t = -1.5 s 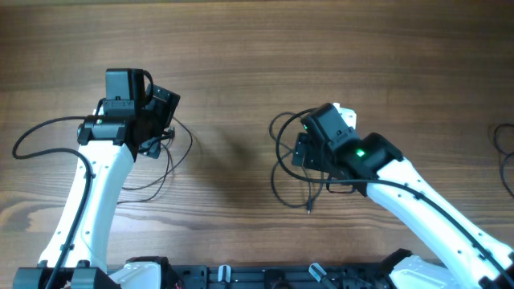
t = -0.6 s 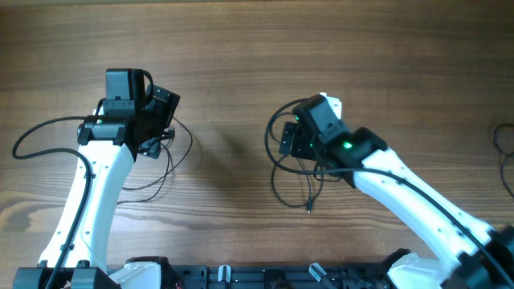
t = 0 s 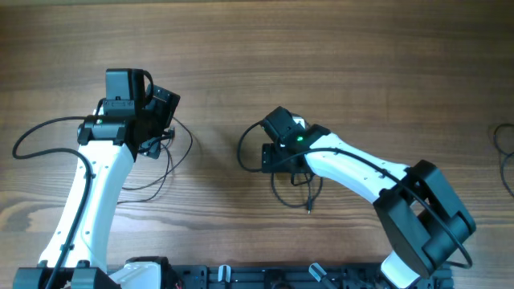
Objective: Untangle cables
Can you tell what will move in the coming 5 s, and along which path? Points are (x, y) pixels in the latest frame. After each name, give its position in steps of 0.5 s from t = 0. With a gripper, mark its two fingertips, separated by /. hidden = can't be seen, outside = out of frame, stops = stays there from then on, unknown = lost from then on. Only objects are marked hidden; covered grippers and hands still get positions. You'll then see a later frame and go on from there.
thick black cable: (298, 163) (310, 157) (322, 151) (333, 144) (332, 140) (358, 104) (434, 53) (484, 55) (477, 59) stops
robot's left gripper: (158, 138)/(172, 100) (158, 138)/(172, 100) (158, 138)/(172, 100) (158, 138)/(172, 100) (158, 138)/(172, 100) (158, 138)/(172, 100) (158, 138)/(172, 100) (158, 138)/(172, 100) (158, 137)/(172, 100) (158, 138)/(172, 100) (145, 135)/(160, 98)
robot's right gripper: (268, 162)/(299, 162) (273, 162)/(290, 161) (281, 158)/(282, 158) (315, 133)/(337, 131) (318, 152)/(321, 152) (331, 101)/(331, 101) (470, 34)/(471, 34) (487, 62)/(489, 63) (458, 56)/(494, 75) (339, 79)/(368, 98) (278, 123)/(311, 134)

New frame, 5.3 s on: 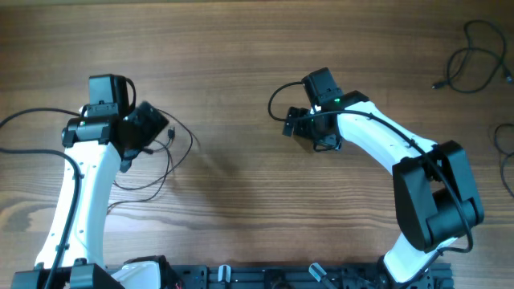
thin black cable: (154, 157) (154, 157) (154, 157) (156, 155) (161, 156) (173, 152) (216, 129) (242, 119) (257, 117) (274, 109) (348, 71)
robot's left gripper: (131, 152)/(158, 122) (170, 167)/(201, 157) (162, 160)/(197, 158) (181, 179)/(181, 179) (172, 145)/(201, 147) (164, 170)/(200, 174) (222, 149)/(222, 149) (235, 117)/(264, 118) (175, 105)/(207, 97) (170, 125)/(203, 115) (170, 126)/(203, 115)
robot's right gripper: (287, 130)/(321, 140) (316, 119)/(352, 130) (325, 118)/(361, 131) (325, 118)/(360, 130) (325, 117)/(360, 129) (325, 117)/(360, 129) (325, 117)/(360, 129) (325, 120)/(361, 132) (275, 113)/(307, 102) (294, 99)/(295, 99) (383, 40)/(383, 40)

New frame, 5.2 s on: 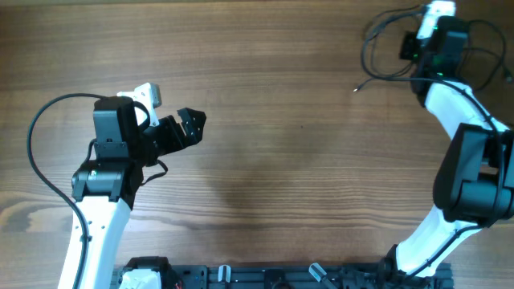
robot's right gripper: (422, 28)/(422, 28) (403, 45)/(411, 46) (424, 21)/(468, 31) (416, 104)/(463, 113) (389, 162)/(429, 162) (396, 158)/(434, 164) (382, 136)/(421, 135) (376, 143)/(418, 141) (370, 148)/(412, 146) stops

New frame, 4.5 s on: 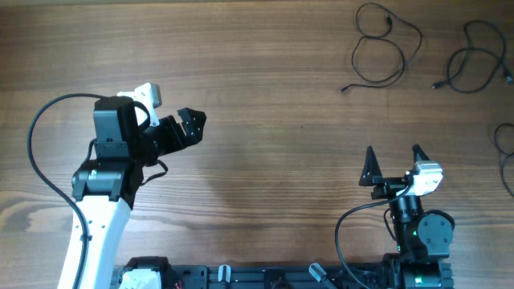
robot's left gripper: (170, 126)/(203, 116) (170, 126)/(203, 116) (165, 131)/(199, 124) (159, 162)/(195, 166) (158, 169)/(195, 174) (154, 156)/(190, 158) (146, 154)/(182, 152) (141, 153)/(181, 153) (141, 153)/(181, 153) (141, 153)/(181, 153) (142, 151)/(184, 155)

